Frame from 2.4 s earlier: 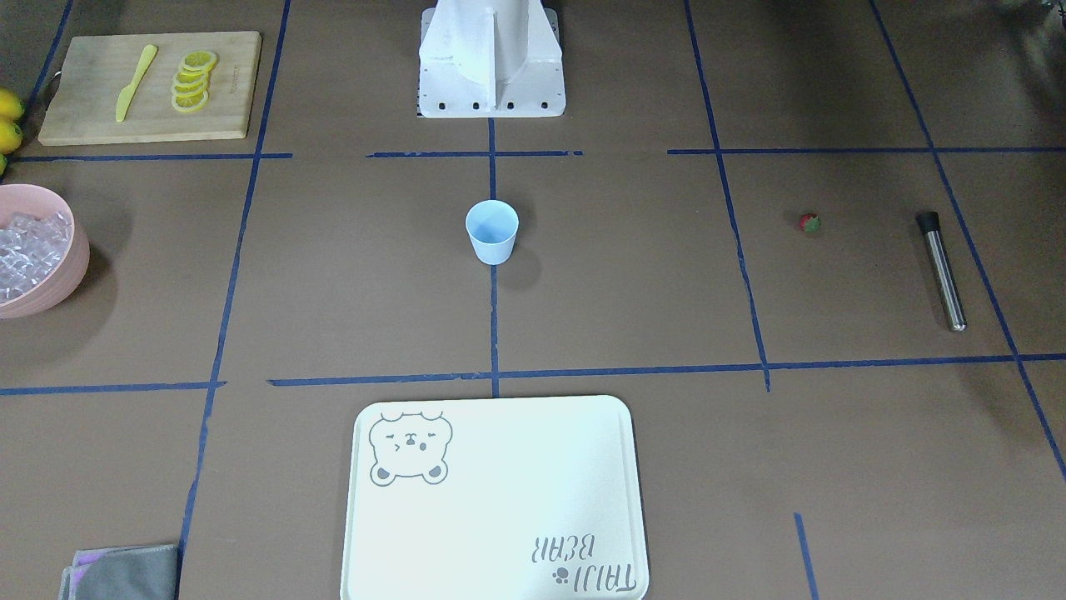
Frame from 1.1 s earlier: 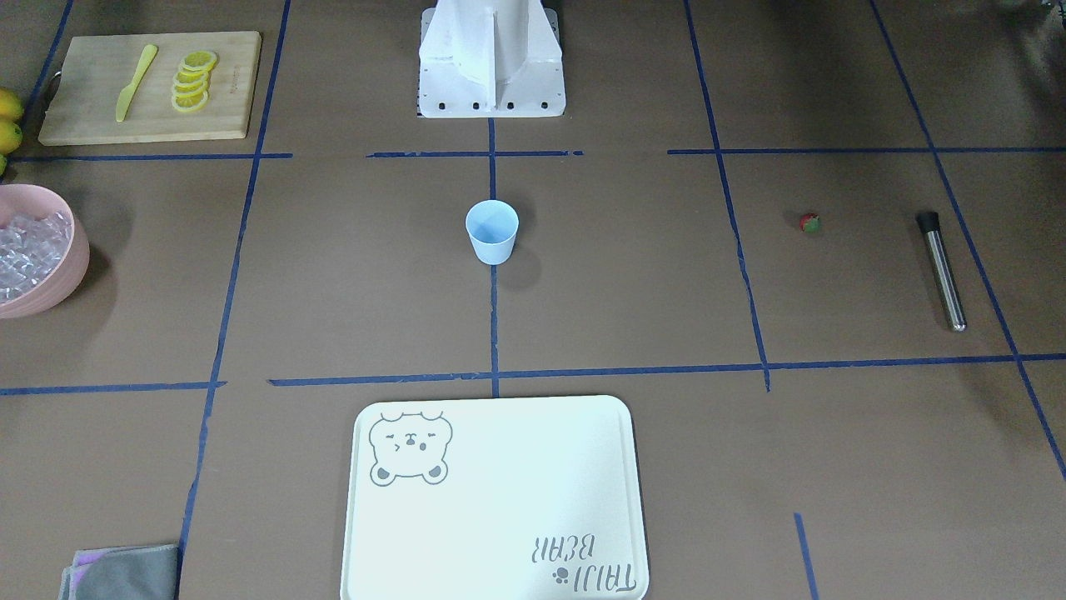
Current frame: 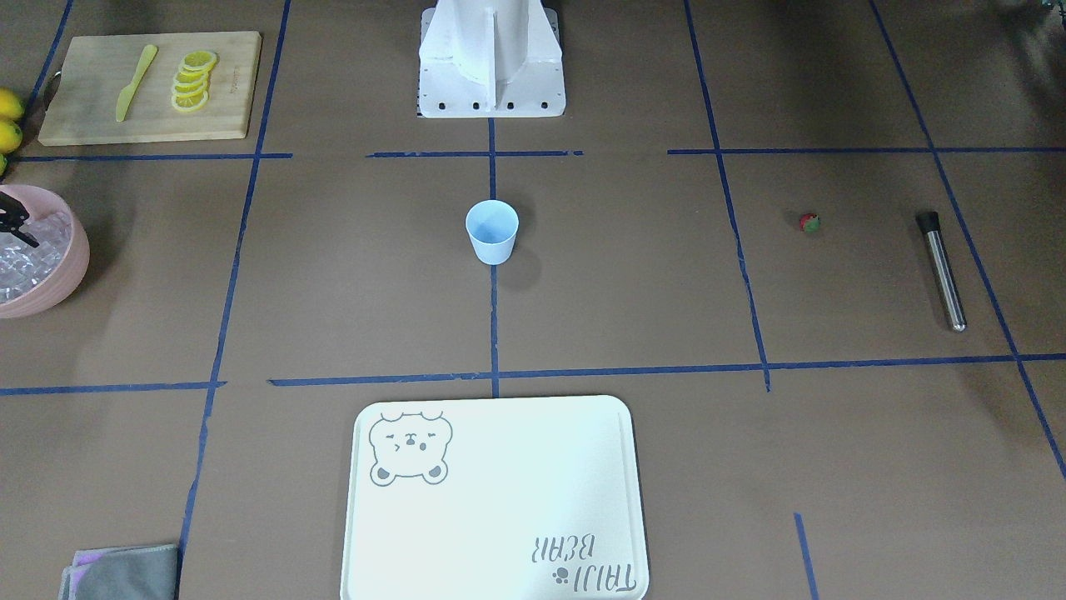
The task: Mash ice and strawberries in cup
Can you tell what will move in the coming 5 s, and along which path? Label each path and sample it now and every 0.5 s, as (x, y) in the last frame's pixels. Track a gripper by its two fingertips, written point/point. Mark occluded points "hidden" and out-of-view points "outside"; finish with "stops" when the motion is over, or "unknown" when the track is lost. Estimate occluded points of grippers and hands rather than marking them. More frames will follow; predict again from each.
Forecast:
clear ice cube: (20, 263) (20, 263) (20, 263) hidden hidden hidden (373, 207) (403, 209) (449, 212) (488, 215) hidden
robot's right gripper: (38, 242)/outside (36, 246)/outside (29, 256)/(15, 266) outside (8, 283)/outside (166, 255)/(147, 257) (337, 215)/(320, 217) (440, 200)/(425, 202) (488, 209)/(473, 211) (495, 215)/(481, 216) (508, 207)/(475, 210)

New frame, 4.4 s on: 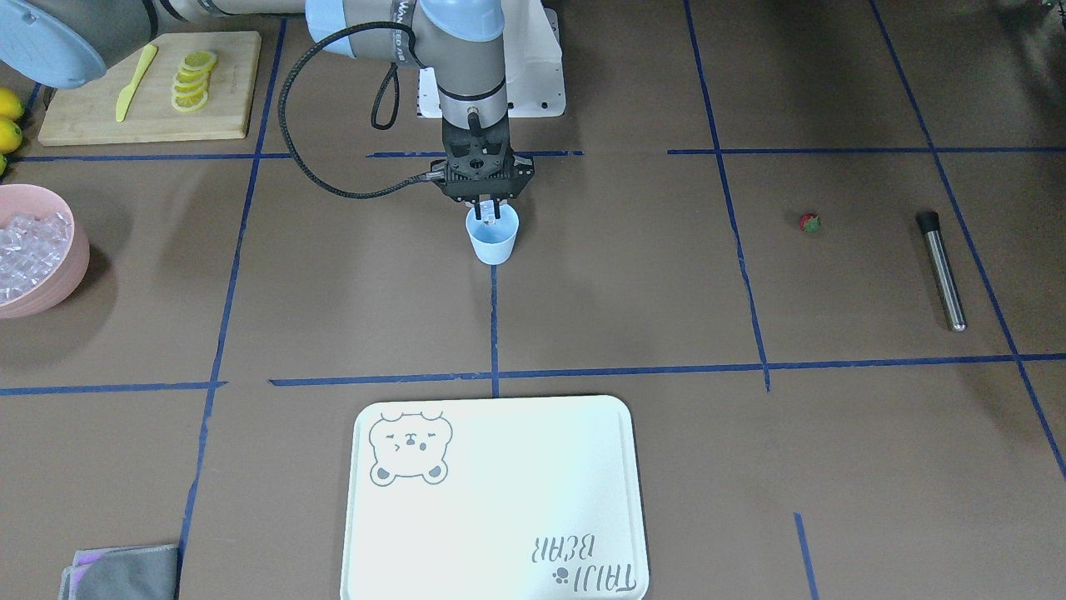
robot's right gripper: (495, 215)/(481, 216) (503, 209)/(478, 211) (519, 200)/(459, 206) (431, 212)/(363, 225) (232, 221)/(157, 243) (135, 233)/(55, 254) (68, 233)/outside (45, 244)/outside (32, 241)/outside (23, 255)/outside (13, 250)/outside

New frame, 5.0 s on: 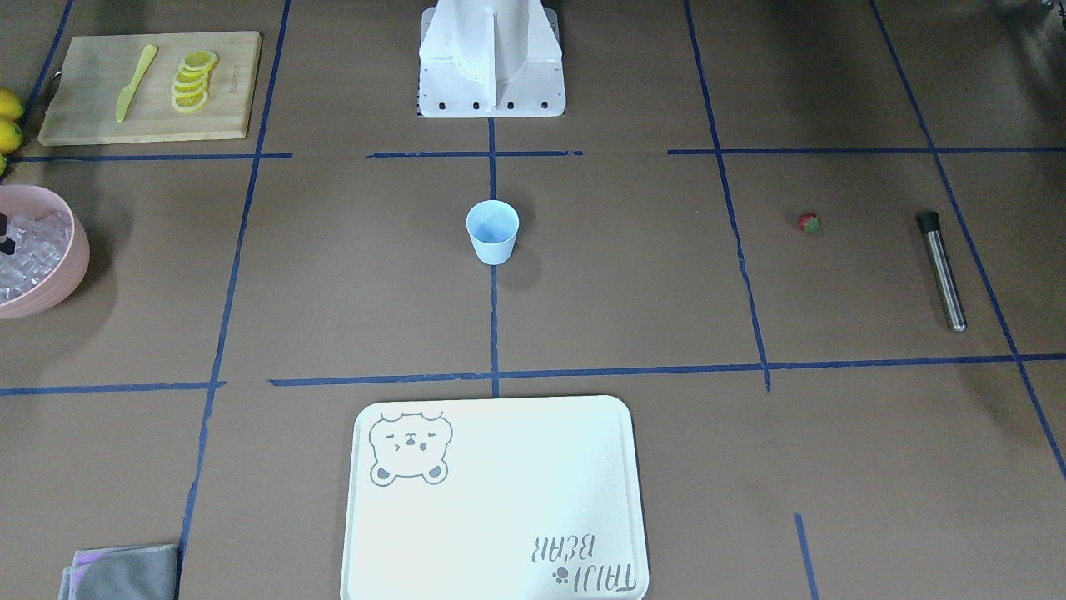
clear ice cube: (5, 257) hidden hidden hidden (97, 255) (188, 237) (311, 217) (391, 211) (471, 205) hidden hidden
robot's right gripper: (13, 250)/outside (7, 253)/outside outside outside (50, 253)/(31, 258) (192, 236)/(175, 240) (355, 208)/(339, 210) (449, 189)/(434, 191) (498, 203)/(483, 203) (504, 209)/(488, 209) (517, 205)/(470, 205)

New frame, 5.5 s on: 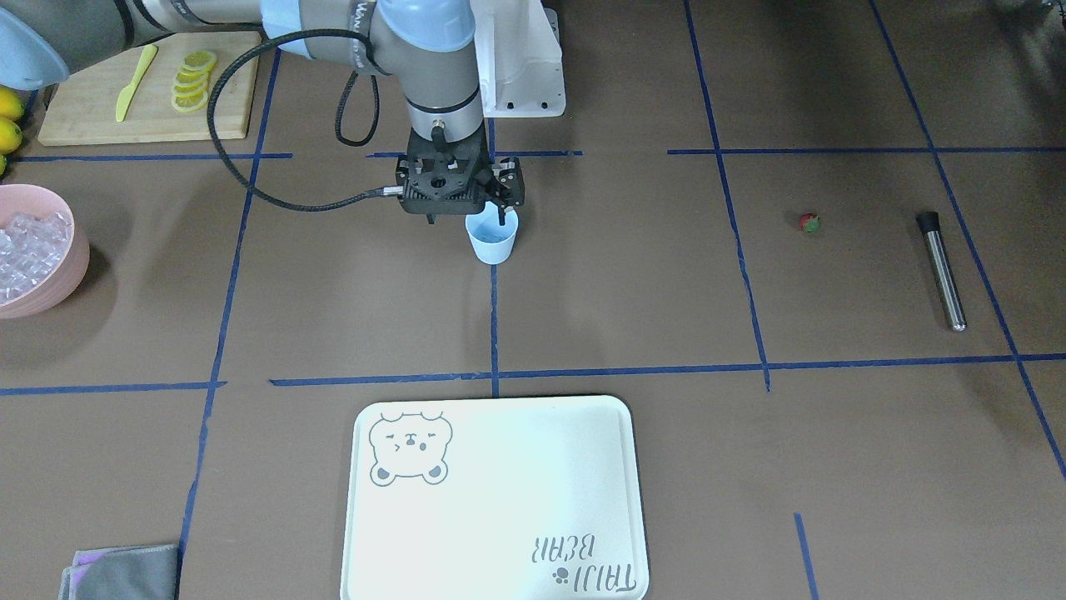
robot's left gripper: outside outside outside outside outside stops
robot's right gripper: (502, 219)/(439, 218) (367, 275)/(295, 281) (91, 289)/(10, 311) outside outside (8, 235)/outside (11, 228)/outside (23, 226)/outside (27, 227)/outside (16, 235)/outside (10, 235)/outside

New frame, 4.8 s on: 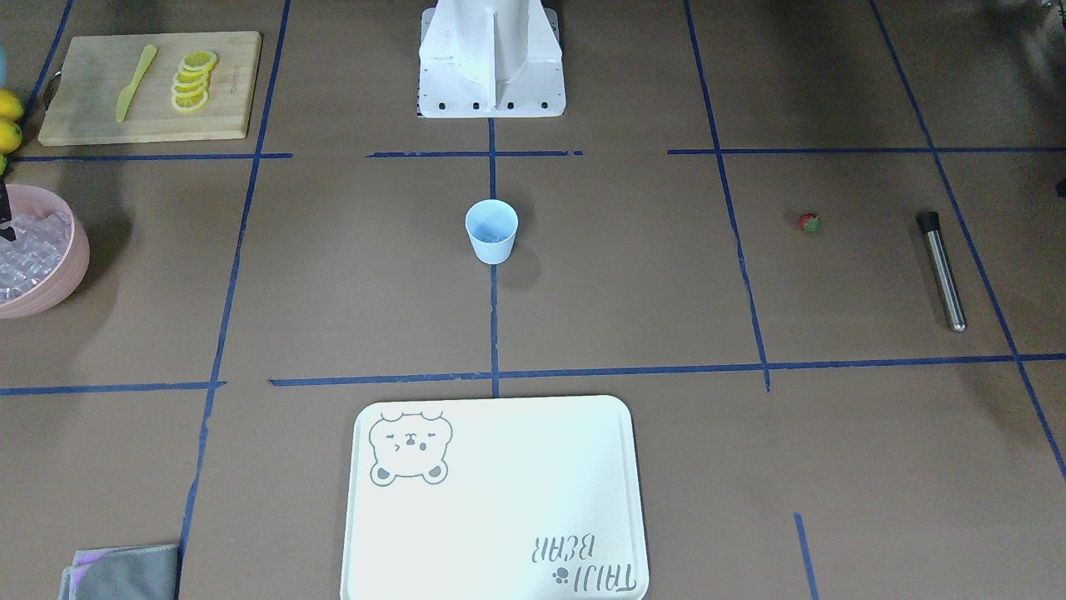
clear ice cube: (5, 242) (61, 250) (116, 258) (216, 252) (359, 234) (498, 217) (498, 215) hidden hidden hidden hidden
robot's left gripper: outside/(1058, 193) outside/(1059, 193) outside/(1058, 193) outside/(1057, 193) outside/(1054, 194) outside/(1051, 194) outside/(1043, 195) outside/(1041, 196) outside/(1041, 198) outside/(1047, 207) outside
robot's right gripper: (12, 237)/outside (16, 242)/outside (105, 259)/(88, 263) (284, 248)/(268, 251) (447, 232)/(431, 233) (506, 216)/(491, 216) (507, 213)/(491, 213) (517, 212)/(474, 210) (519, 217)/(458, 215) (435, 270)/(365, 273) (198, 324)/(117, 340)

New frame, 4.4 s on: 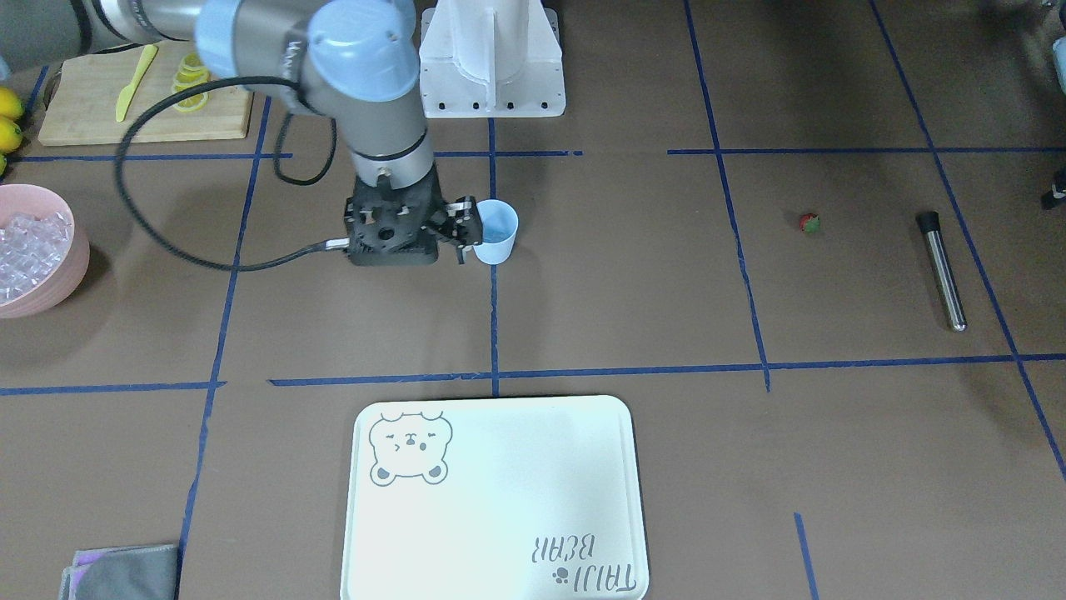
robot's left gripper: outside/(1045, 205) outside outside outside/(1045, 254) (1002, 247)/(938, 235) (908, 227)/(852, 221) (858, 225)/(805, 221) (848, 224)/(796, 221) (836, 222)/(788, 218) (819, 224)/(794, 222) (799, 220)/(782, 218)
robot's right gripper: (458, 260)/(390, 262) (237, 320)/(158, 334) outside outside outside outside stops

